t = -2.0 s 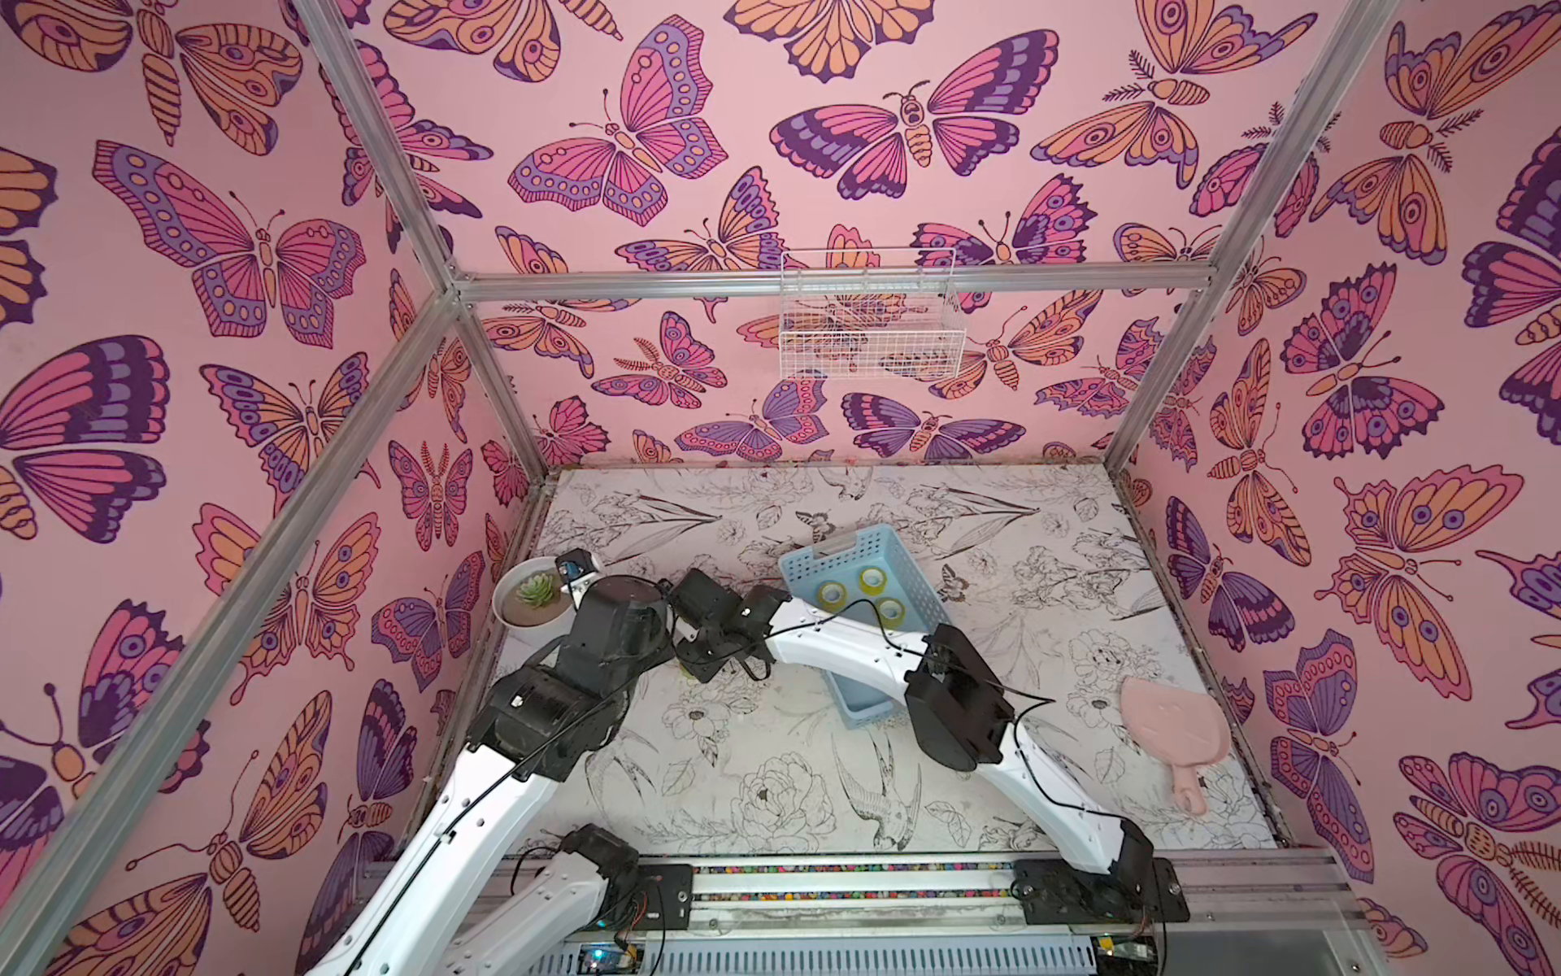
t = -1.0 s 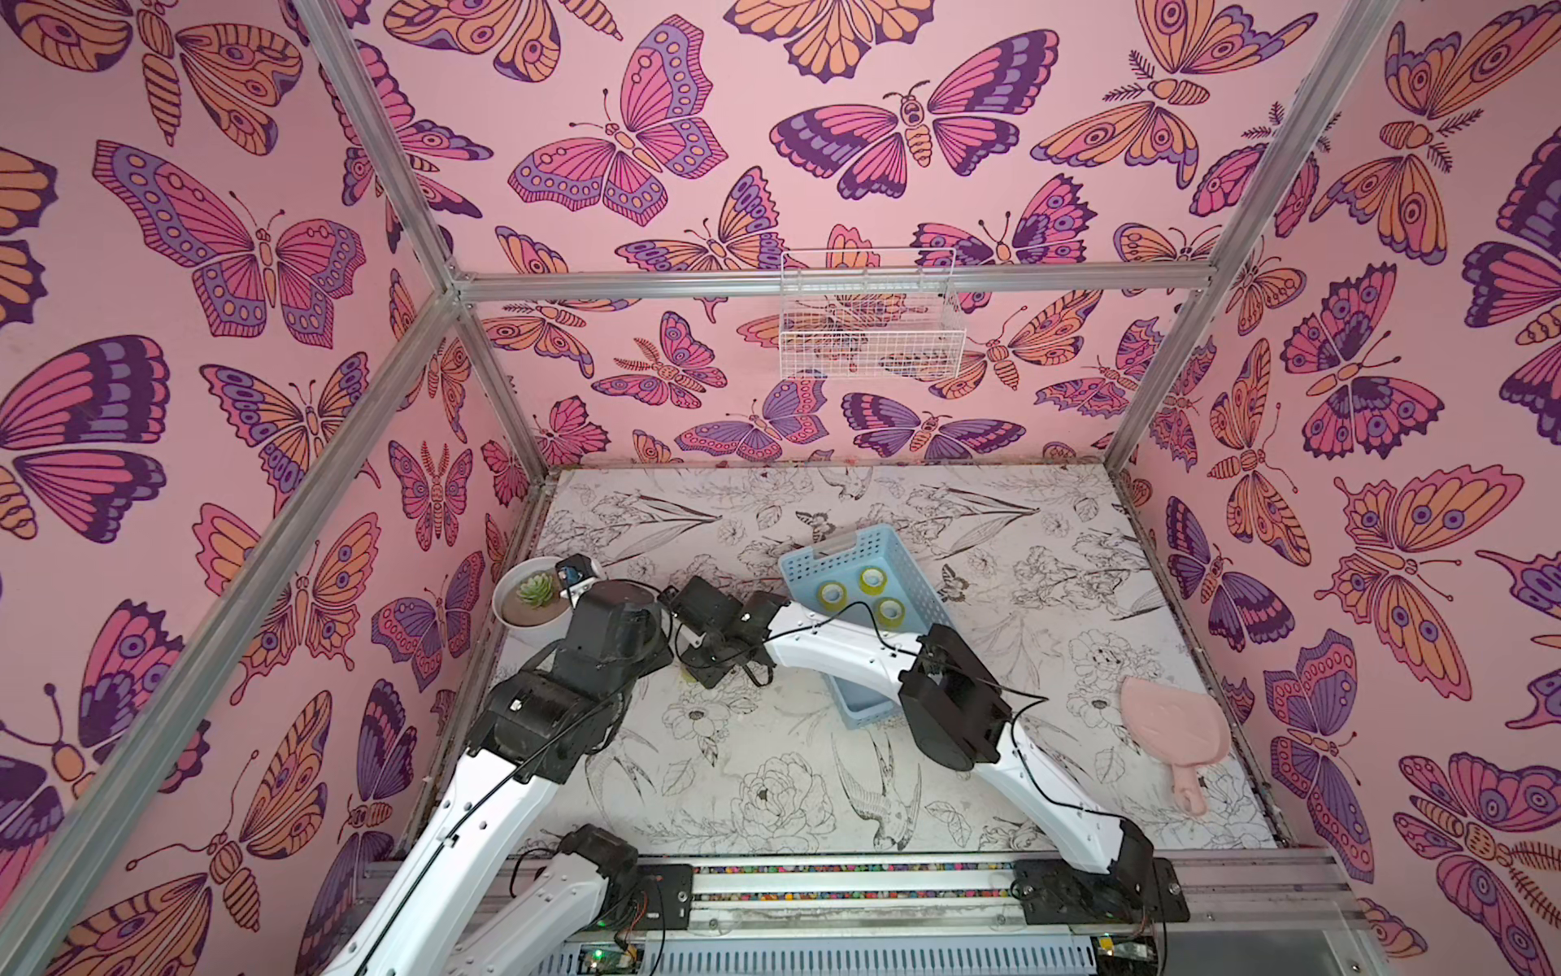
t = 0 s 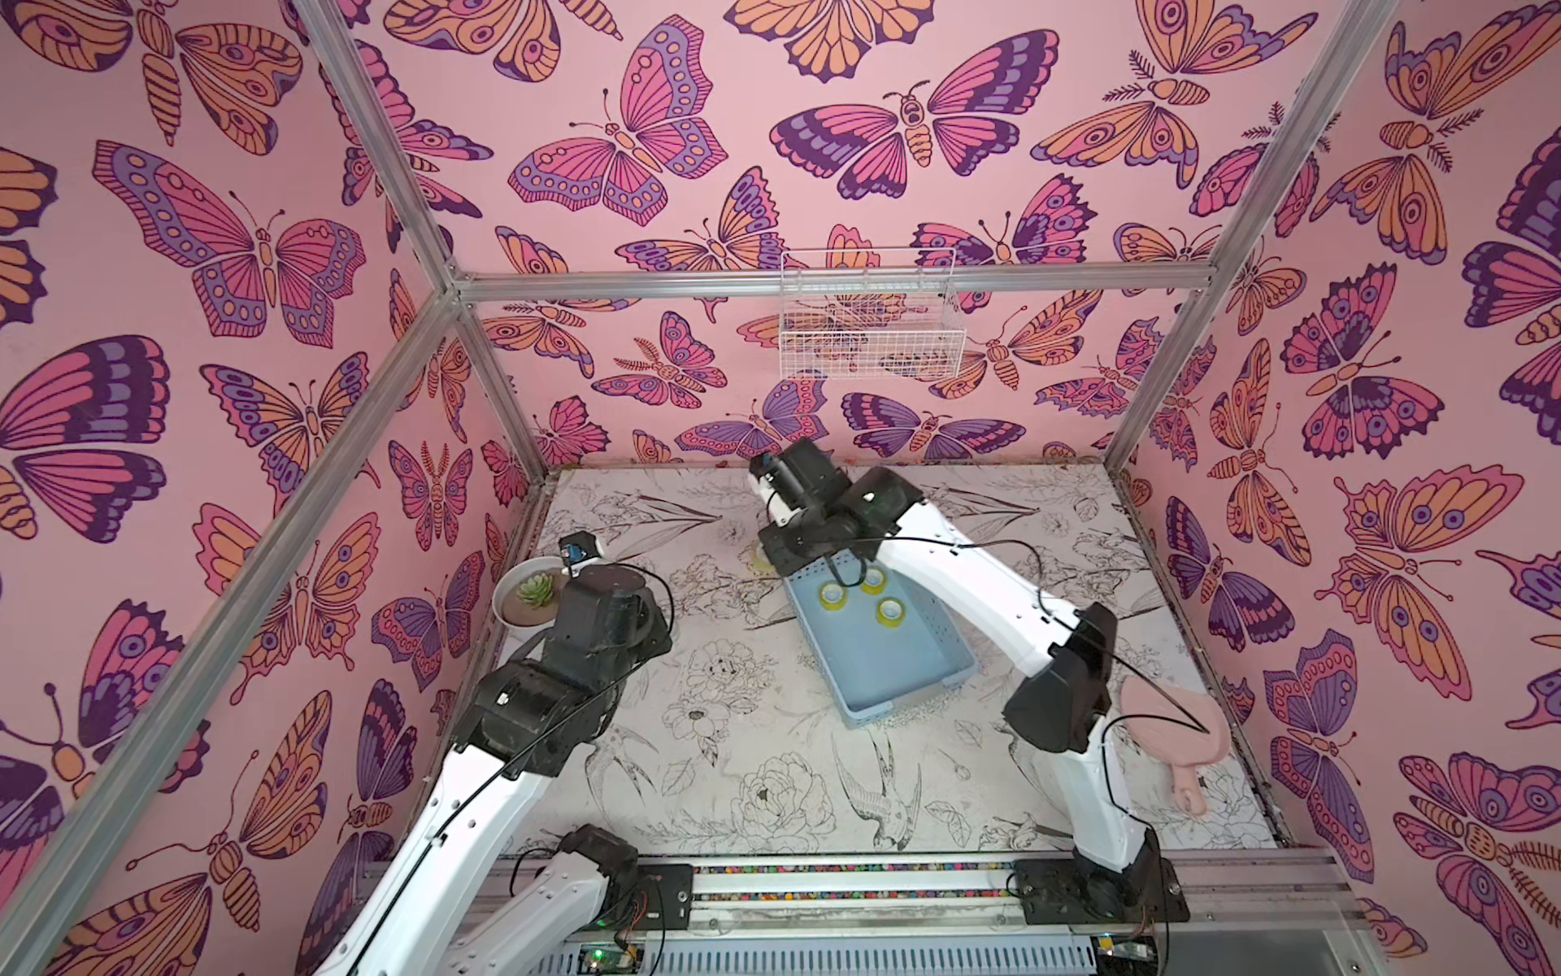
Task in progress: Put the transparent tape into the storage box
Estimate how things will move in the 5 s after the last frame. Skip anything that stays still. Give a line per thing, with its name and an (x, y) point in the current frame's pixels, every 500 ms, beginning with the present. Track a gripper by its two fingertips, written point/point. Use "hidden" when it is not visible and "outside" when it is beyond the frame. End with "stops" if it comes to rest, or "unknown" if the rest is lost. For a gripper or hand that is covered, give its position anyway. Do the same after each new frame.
yellow tape roll: (763, 564) (834, 595) (835, 620) stops
robot's left gripper: (621, 610)/(648, 600) (652, 612)/(677, 606) (661, 610)/(687, 604) (663, 608)/(688, 602) (665, 609)/(690, 602) (652, 613)/(678, 604) (656, 639)/(676, 625) (650, 642)/(668, 626) stops
robot's right gripper: (773, 550)/(777, 548) (850, 586)/(854, 584) (843, 616)/(847, 614) (851, 620)/(855, 618) (848, 620)/(860, 616) (846, 593)/(861, 588) (837, 565)/(854, 559) stops

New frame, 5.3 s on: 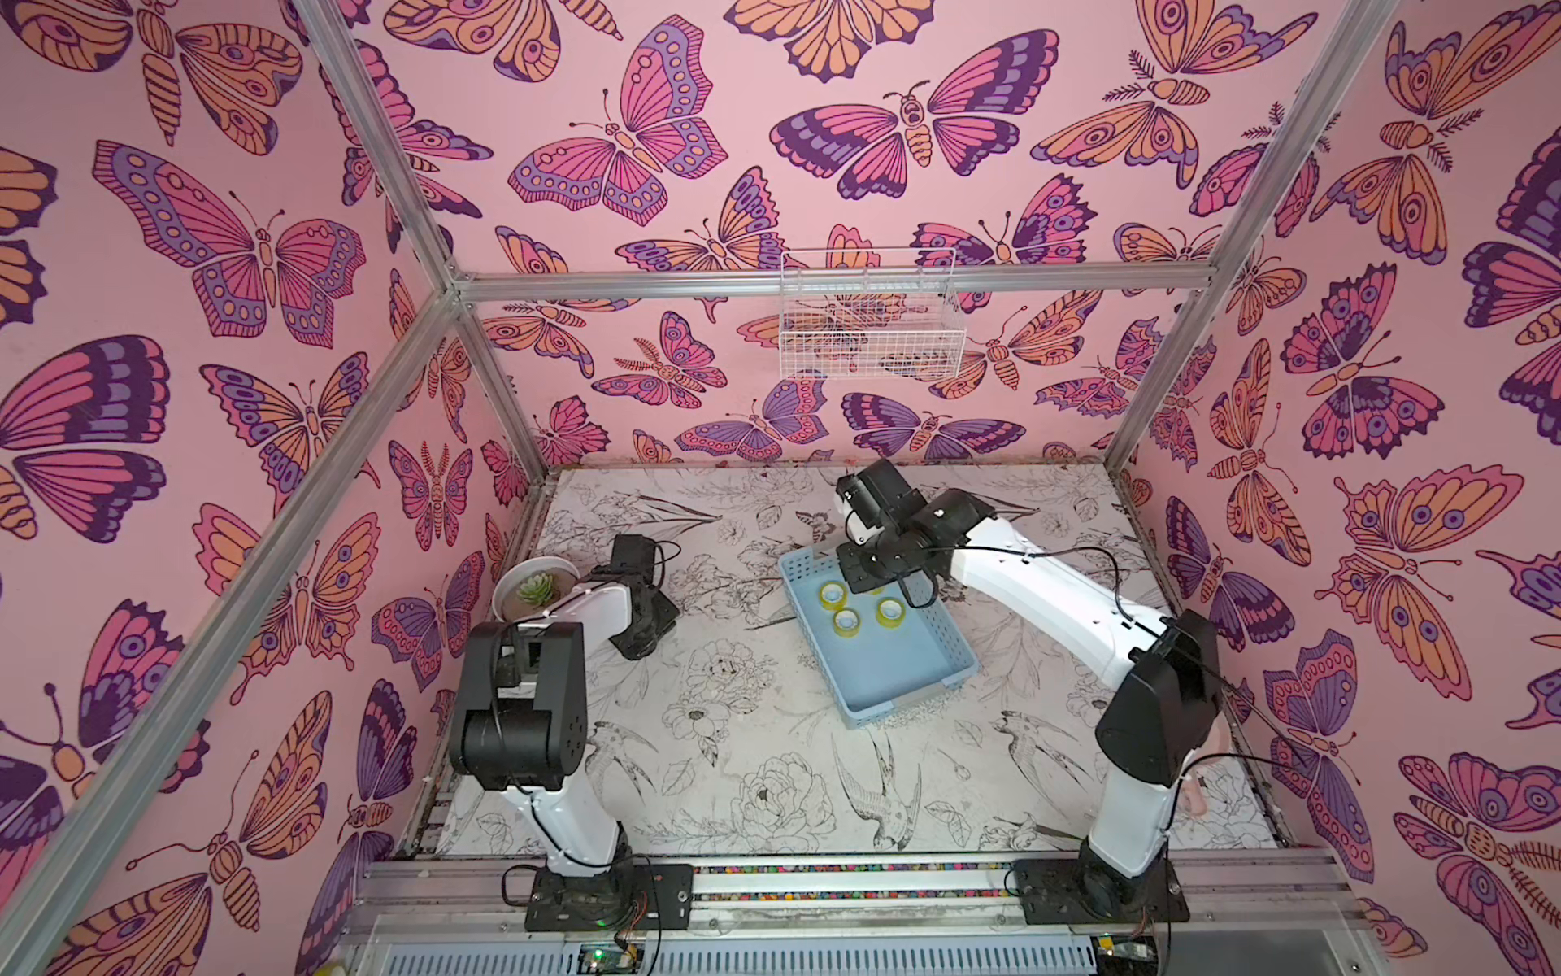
robot's left gripper: (648, 639)/(660, 628) (652, 638)/(658, 632) (670, 604)/(677, 599) (724, 581)/(733, 578) (799, 595)/(808, 596) (850, 626)/(858, 629) (852, 645)/(860, 648) (848, 651)/(856, 654) (843, 649)/(860, 655) (842, 646)/(862, 653) (848, 612)/(871, 620)
robot's right gripper: (846, 573)/(863, 568) (843, 564)/(860, 558) (850, 551)/(868, 546) (881, 550)/(939, 540) (937, 549)/(1001, 548) (941, 547)/(1004, 549) (937, 553)/(999, 556) stops

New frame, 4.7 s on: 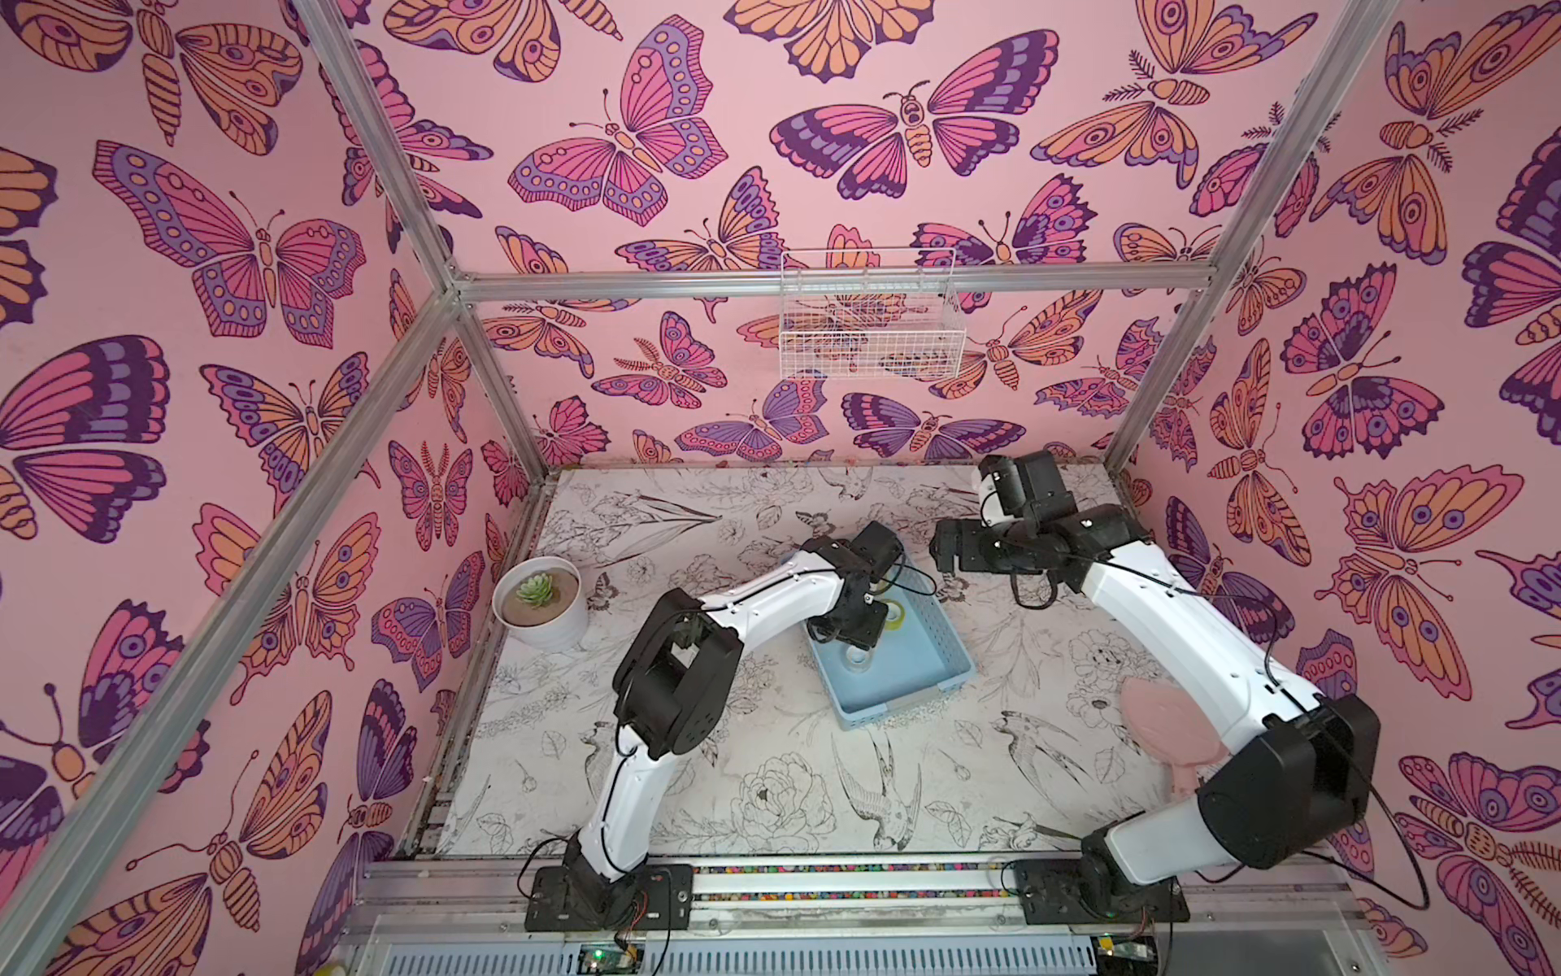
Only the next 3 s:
robot's left gripper: (846, 633)/(868, 641) (831, 580)/(860, 588) (687, 562)/(759, 566) (586, 617)/(655, 602) (571, 622)/(632, 603) stops
robot's right gripper: (931, 549)/(992, 552) (934, 548)/(994, 550) (973, 554)/(1039, 558) (1007, 556)/(1073, 559) (1032, 578)/(1096, 588) (1049, 591)/(1112, 603) (1036, 605)/(1096, 614)

